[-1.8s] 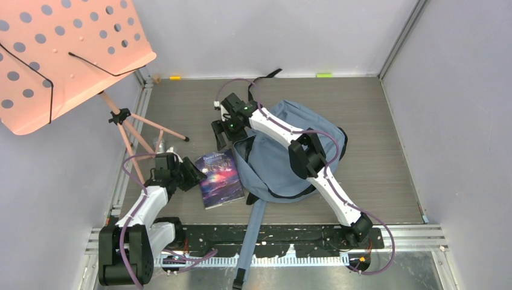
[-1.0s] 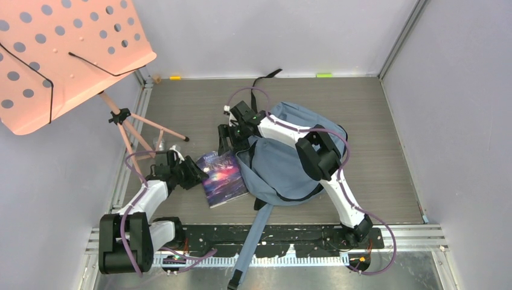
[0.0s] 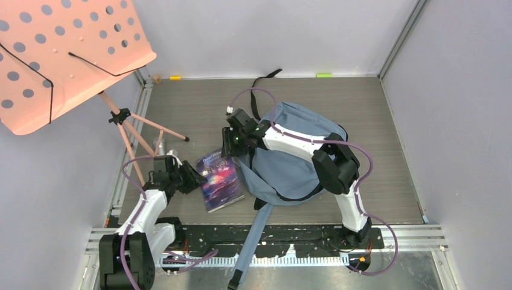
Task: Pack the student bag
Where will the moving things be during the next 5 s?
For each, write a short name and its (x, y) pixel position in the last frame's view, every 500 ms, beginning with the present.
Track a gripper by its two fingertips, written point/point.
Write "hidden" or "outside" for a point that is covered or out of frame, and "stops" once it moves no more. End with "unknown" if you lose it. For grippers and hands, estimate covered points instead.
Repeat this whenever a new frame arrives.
blue backpack: (291, 155) (293, 155) (297, 154) (298, 154) (298, 154) (298, 154) (296, 154) (294, 153) (291, 155) (279, 157) (262, 157)
purple paperback book: (219, 180) (231, 181) (252, 182) (259, 185) (260, 183) (259, 180) (280, 146) (327, 146) (338, 158) (322, 154) (303, 139)
robot's left gripper: (201, 184)/(206, 179) (214, 181)/(219, 178) (235, 180)/(239, 178) (238, 179)/(242, 177) (239, 178)/(243, 177) (236, 180)/(243, 177) (226, 159)/(244, 156) (239, 149)/(258, 147) (246, 151)/(248, 151) (235, 170)/(236, 170) (223, 181)/(235, 181)
robot's right gripper: (221, 157)/(229, 157) (230, 159)/(237, 158) (246, 157)/(256, 155) (256, 164)/(276, 162) (259, 174)/(272, 174) (257, 174)/(261, 174) (274, 142)/(279, 142) (334, 132)/(340, 133) (345, 152)/(351, 152) (321, 146)/(326, 146) (298, 128)/(303, 128)

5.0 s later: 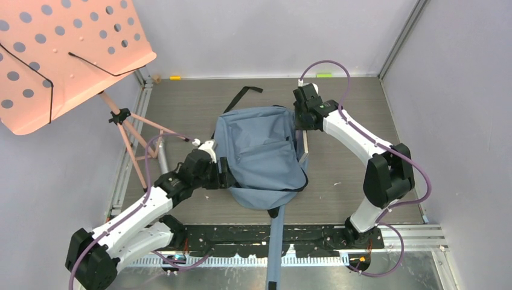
purple paperback book: (302, 138) (323, 132) (335, 152) (336, 151) (331, 154) (308, 157) (287, 159) (277, 154) (268, 149) hidden (257, 156)
robot's left gripper: (221, 180)/(235, 179) (247, 162)/(263, 174) (287, 172)/(298, 189) (289, 177)/(296, 186) (294, 142)/(294, 142) (282, 104)/(282, 105) (286, 110)/(287, 110) (286, 121)/(286, 122) (286, 125)/(287, 125) (281, 127)/(281, 128) (279, 126)/(279, 127)
robot's right gripper: (298, 127)/(303, 127) (322, 123)/(328, 124) (334, 141)/(340, 142) (336, 143)/(342, 143) (331, 153)/(337, 154) (303, 163)/(307, 166) (290, 153)/(293, 156) (279, 143)/(283, 146) (272, 135)/(275, 137) (265, 126)/(277, 135) (278, 130)/(290, 140)

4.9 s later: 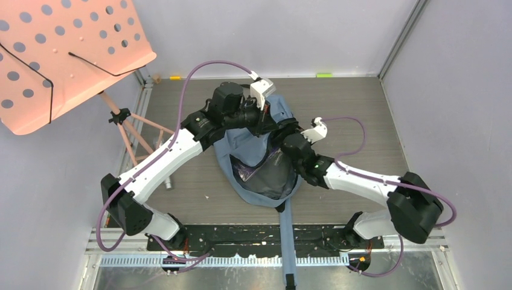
robot's left gripper: (279, 126)/(279, 127) (279, 131)/(279, 131) (269, 145)/(282, 155) (228, 140)/(246, 144) (223, 169)/(238, 165) (224, 177)/(231, 175) (226, 178)/(227, 178) (226, 178)/(227, 178) (226, 178)/(227, 177) (226, 178)/(226, 178) (216, 158)/(230, 154)
robot's right gripper: (277, 130)/(290, 140) (285, 145)/(301, 153) (319, 145)/(343, 153) (305, 143)/(326, 146) (250, 163)/(263, 163) (238, 165)/(247, 167) (231, 166)/(237, 168) (228, 170)/(233, 172) (228, 169)/(233, 171) (231, 169)/(231, 169) (234, 173)/(234, 173)

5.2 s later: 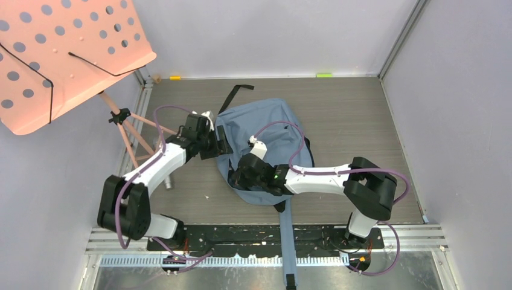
blue backpack: (263, 151) (262, 151) (262, 150) (262, 148) (265, 143) (267, 140) (267, 140) (267, 140) (267, 140) (266, 139) (266, 132)
robot's left gripper: (218, 154)/(232, 150) (223, 152)/(231, 149) (227, 149)/(228, 148) (227, 141)/(227, 140) (234, 122)/(234, 122) (220, 114)/(235, 111) (219, 159)/(233, 153) (227, 170)/(236, 164) (234, 165)/(235, 165) (229, 162)/(229, 162) (224, 141)/(225, 140)
robot's right gripper: (233, 177)/(233, 177) (235, 180)/(235, 180) (237, 180)/(237, 180) (242, 182)/(242, 182) (252, 186)/(252, 186) (254, 185)/(254, 185) (253, 186)/(253, 186) (251, 188)/(251, 188) (251, 188)/(251, 188) (253, 186)/(253, 186) (256, 183)/(256, 183)

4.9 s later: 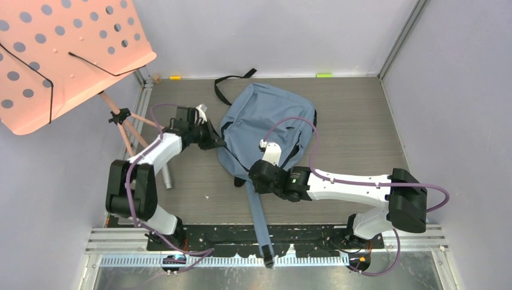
robot's left gripper: (224, 144)/(224, 144) (226, 131)/(230, 129) (216, 144)/(228, 140) (233, 166)/(247, 161) (244, 166)/(245, 166) (238, 166)/(239, 166) (229, 164)/(229, 164) (229, 163)/(230, 163) (229, 162)/(230, 162) (212, 166)/(232, 163) (186, 142)/(211, 141)
robot's right gripper: (255, 183)/(255, 183) (257, 180)/(257, 180) (259, 184)/(259, 184) (258, 185)/(258, 185) (258, 186)/(258, 186) (266, 182)/(266, 182) (285, 168)/(285, 168) (298, 156)/(298, 156) (303, 151)/(303, 151) (306, 146)/(326, 148) (321, 136)/(347, 139)

